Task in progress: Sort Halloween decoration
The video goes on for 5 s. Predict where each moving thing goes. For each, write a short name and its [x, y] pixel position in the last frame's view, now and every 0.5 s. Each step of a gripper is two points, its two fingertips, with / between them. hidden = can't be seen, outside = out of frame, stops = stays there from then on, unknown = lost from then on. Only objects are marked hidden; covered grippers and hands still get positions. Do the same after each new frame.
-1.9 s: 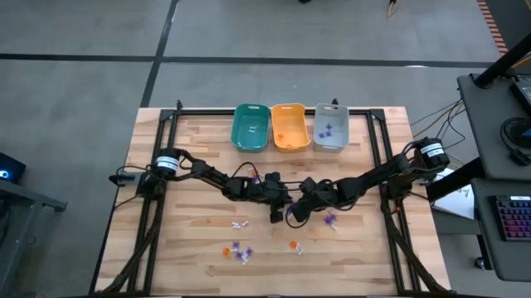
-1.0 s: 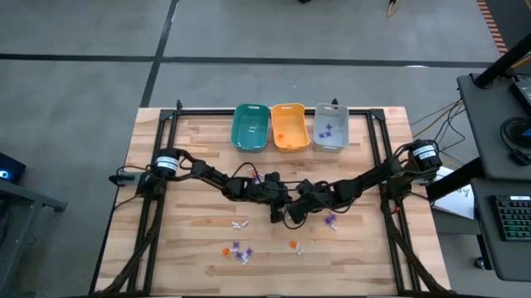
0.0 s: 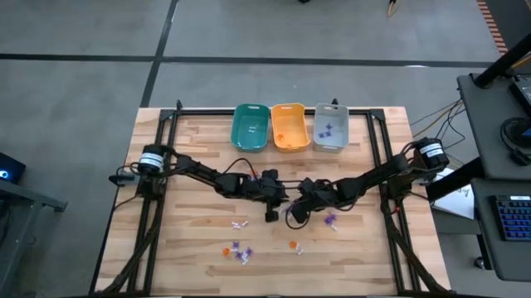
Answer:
white toy bone: [288, 204] [290, 203] [292, 202] [293, 202] [292, 200] [287, 188] [281, 176] [266, 149] hidden hidden [251, 131]
robot's left gripper: [289, 199]/[289, 200] [293, 199]/[293, 201] [293, 199]/[293, 201] [292, 199]/[292, 201] [292, 200]/[292, 201] [291, 199]/[291, 201] [282, 176]/[282, 178] [261, 137]/[262, 139] [261, 136]/[262, 138] [259, 140]/[260, 141] [255, 156]/[255, 157]
robot's right gripper: [295, 202]/[295, 202] [302, 206]/[302, 206] [296, 208]/[301, 204] [295, 210]/[298, 203] [294, 206]/[295, 201] [295, 203]/[295, 203] [301, 167]/[301, 167] [323, 120]/[323, 120] [326, 122]/[326, 122] [322, 118]/[327, 116] [313, 129]/[317, 125]

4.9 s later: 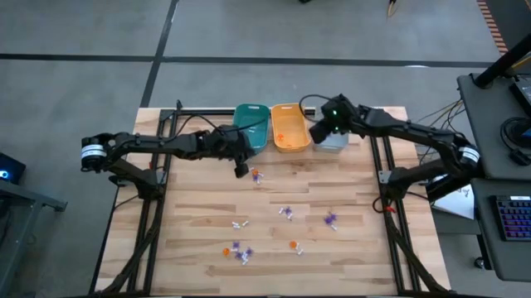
robot's left gripper: [255, 153]/[255, 154] [254, 166]/[255, 171] [249, 165]/[252, 174] [258, 169]/[261, 177] [256, 168]/[259, 175] [254, 168]/[257, 175] [255, 170]/[256, 173] [257, 176]/[258, 178] [259, 172]/[259, 174] [251, 165]/[252, 167] [245, 160]/[246, 162]
robot's right gripper: [316, 125]/[320, 122] [309, 142]/[313, 138] [309, 145]/[313, 141] [308, 144]/[312, 140] [309, 146]/[313, 142] [309, 146]/[313, 143] [309, 146]/[313, 142] [302, 154]/[305, 150] [284, 162]/[286, 159] [268, 167]/[270, 164] [261, 173]/[262, 168]

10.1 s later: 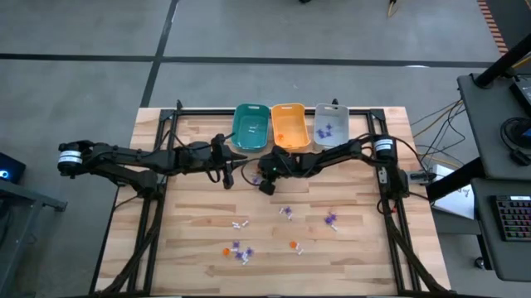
orange toy pumpkin: [258, 171] hidden hidden hidden hidden [288, 126] stops
robot's left gripper: [247, 158]/[248, 161] [247, 159]/[248, 161] [247, 158]/[248, 161] [248, 158]/[248, 160] [248, 158]/[249, 161] [248, 179]/[248, 183] [240, 204]/[239, 210] [236, 212]/[236, 221] [236, 215]/[236, 223] [237, 215]/[237, 221] [240, 213]/[239, 219]
robot's right gripper: [259, 171]/[260, 169] [262, 166]/[263, 165] [282, 137]/[282, 136] [294, 121]/[294, 120] [291, 121]/[295, 117] [287, 133]/[291, 128] [294, 166]/[295, 162] [295, 175]/[296, 171] stops

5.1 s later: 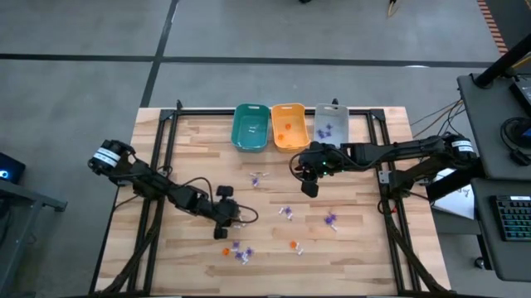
robot's left gripper: [240, 213]/[239, 220] [242, 216]/[240, 222] [242, 218]/[241, 219] [243, 215]/[243, 215] [246, 184]/[246, 184] [248, 137]/[248, 137] [245, 126]/[245, 126] [250, 129]/[250, 129] [250, 127]/[250, 131] [257, 127]/[258, 130] [270, 153]/[270, 155]

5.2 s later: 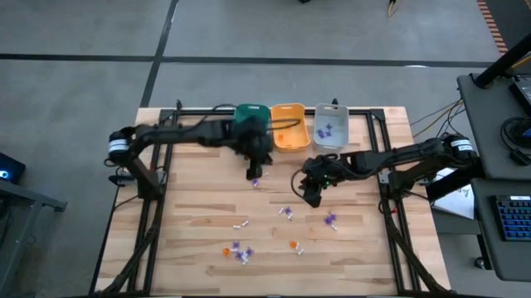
robot's left gripper: [272, 162]/[271, 164] [272, 191]/[272, 193] [284, 205]/[284, 207] stops
robot's right gripper: [299, 188]/[301, 184] [301, 200]/[303, 197] [301, 207]/[303, 204] [302, 210]/[304, 207] [300, 210]/[302, 207] [293, 210]/[295, 207] stops

